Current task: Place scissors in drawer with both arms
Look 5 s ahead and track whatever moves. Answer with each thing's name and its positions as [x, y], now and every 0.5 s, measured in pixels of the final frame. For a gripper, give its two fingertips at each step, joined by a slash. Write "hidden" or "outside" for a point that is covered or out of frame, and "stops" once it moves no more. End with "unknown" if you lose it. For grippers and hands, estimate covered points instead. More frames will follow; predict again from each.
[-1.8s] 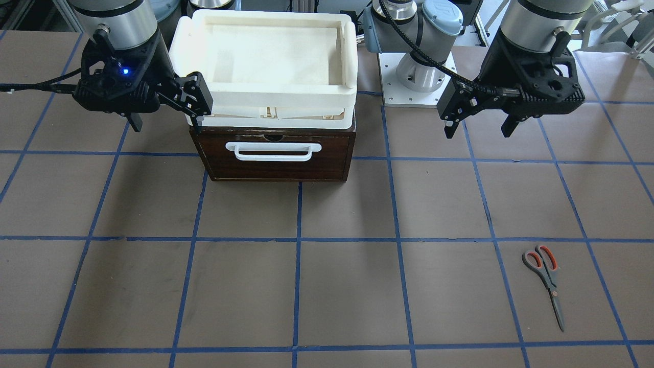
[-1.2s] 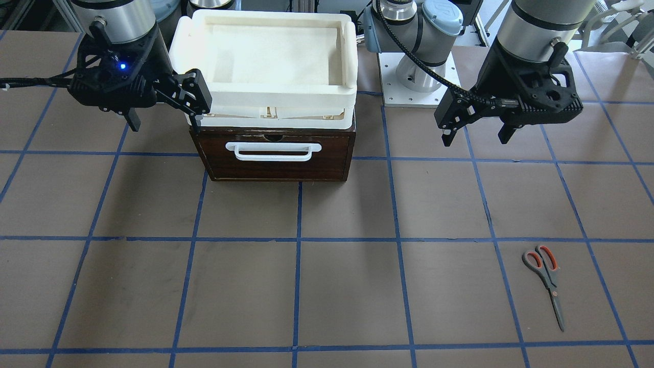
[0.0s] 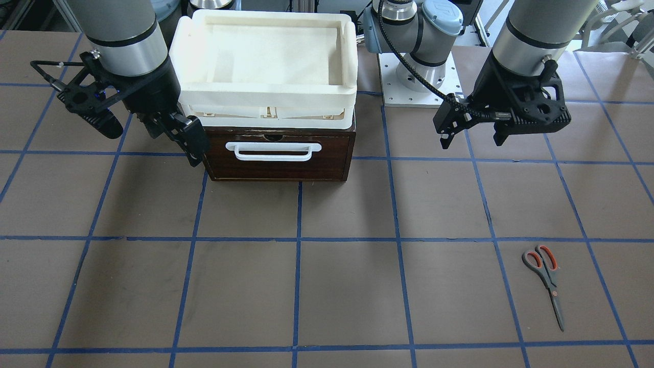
robot's left gripper: [494, 143]/[445, 146] [509, 177]/[466, 183] [531, 222]/[492, 229] [547, 248]/[511, 255] [562, 262]/[527, 264] [568, 280]/[532, 280] [568, 286]/[534, 286] [562, 288]/[533, 287] [561, 288]/[534, 288] stops
robot's right gripper: [196, 161]/[158, 135] [230, 177]/[204, 143] [258, 188]/[241, 150] [267, 191]/[256, 153] [273, 195]/[264, 157] [275, 197]/[267, 159] [276, 190]/[268, 152] [278, 187]/[270, 149] stops

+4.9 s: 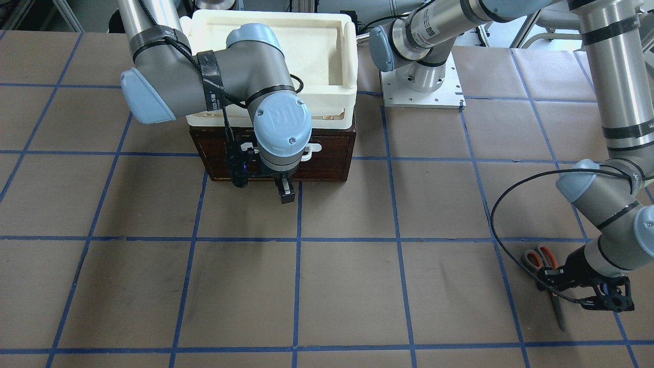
orange and grey scissors: [546, 278] [547, 278] [549, 276] [546, 263] [545, 251] [550, 241] [520, 211] [478, 172] [455, 143] [451, 124] [451, 122]
wooden drawer with white handle: [274, 145] [274, 145] [274, 145] [274, 145] [274, 147] [273, 150] [273, 154] [273, 158] [272, 163] [271, 167] [270, 172]
robot's left gripper: [557, 288]/[539, 288] [555, 288]/[540, 287] [556, 287]/[545, 287] [556, 276]/[544, 275] [551, 256]/[538, 250] [556, 246]/[542, 237] [529, 232]/[513, 228] [476, 195]/[460, 195] [469, 136]/[452, 138] [462, 129]/[445, 130] [462, 127]/[446, 127]
robot's right gripper: [281, 187]/[273, 150] [281, 189]/[272, 152] [281, 190]/[272, 153] [281, 191]/[272, 155] [282, 200]/[270, 163] [283, 208]/[268, 173] [283, 219]/[268, 184] [285, 227]/[269, 191] [285, 235]/[269, 199] [280, 241]/[263, 204] [279, 248]/[263, 210]

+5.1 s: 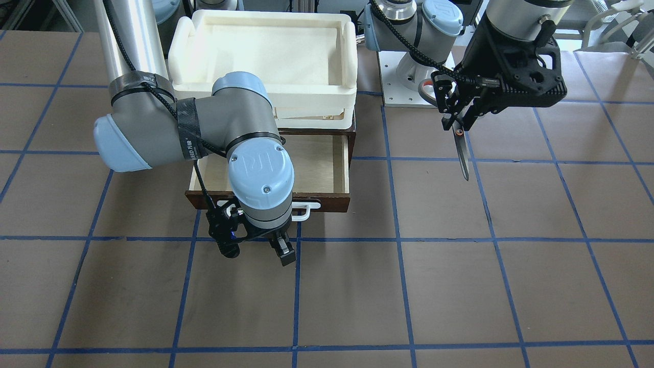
orange and grey scissors: [451, 122] [451, 121] [451, 121] [452, 121] [452, 121] [452, 121] [452, 120] [452, 124] [454, 132] [437, 141] [393, 150]
robot's left gripper: [462, 127]/[446, 127] [463, 127]/[447, 127] [464, 127]/[447, 127] [464, 127]/[447, 126] [464, 126]/[447, 126] [464, 125]/[447, 125] [463, 126]/[447, 125] [459, 135]/[443, 130] [452, 143]/[442, 131] [431, 148]/[427, 135] [386, 158]/[384, 145]
robot's right gripper: [280, 250]/[263, 212] [276, 255]/[259, 217] [275, 260]/[257, 223] [275, 263]/[257, 226] [273, 268]/[255, 229] [262, 255]/[237, 218] [226, 229]/[180, 206] [203, 200]/[148, 188] [199, 191]/[143, 181] [190, 185]/[133, 176] [187, 185]/[130, 175]

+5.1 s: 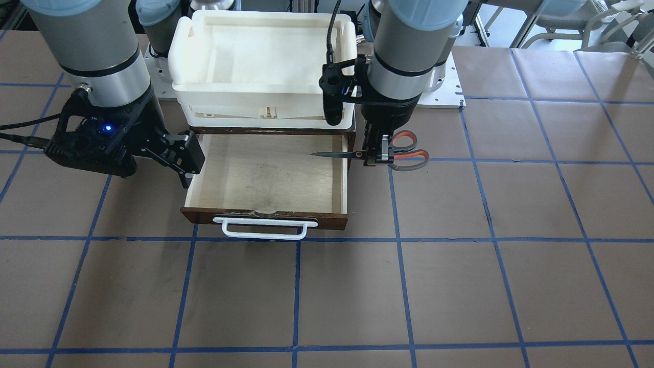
orange and grey scissors: [381, 152] [328, 171] [297, 180] [286, 181] [281, 180] [277, 179] [278, 181] stops
robot's left gripper: [369, 164]/[368, 150] [316, 184]/[316, 171] [279, 190]/[279, 177] [275, 196]/[276, 184] [269, 194]/[270, 182] [266, 188]/[267, 176] [267, 183]/[268, 172] [267, 186]/[269, 163] [266, 190]/[269, 152] [286, 191]/[279, 152] [356, 193]/[321, 159]
robot's right gripper: [186, 185]/[128, 175] [180, 185]/[123, 175] [179, 184]/[121, 174] [177, 184]/[119, 173] [169, 185]/[111, 175] [167, 185]/[108, 175] [164, 183]/[105, 172] [164, 173]/[105, 162] [167, 160]/[107, 153] [182, 156]/[122, 154] [195, 147]/[138, 147]

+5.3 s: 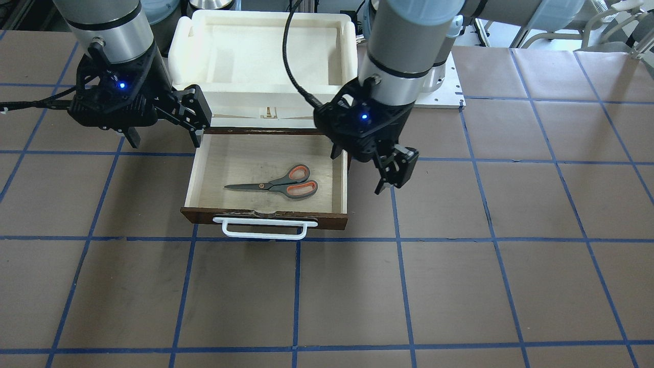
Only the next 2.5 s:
robot's left gripper: [411, 181]/[363, 153] [468, 125]/[410, 116] [476, 124]/[421, 125] [463, 127]/[413, 130] [467, 120]/[415, 121] [470, 118]/[417, 119]
robot's right gripper: [196, 141]/[139, 141] [196, 128]/[139, 128] stops

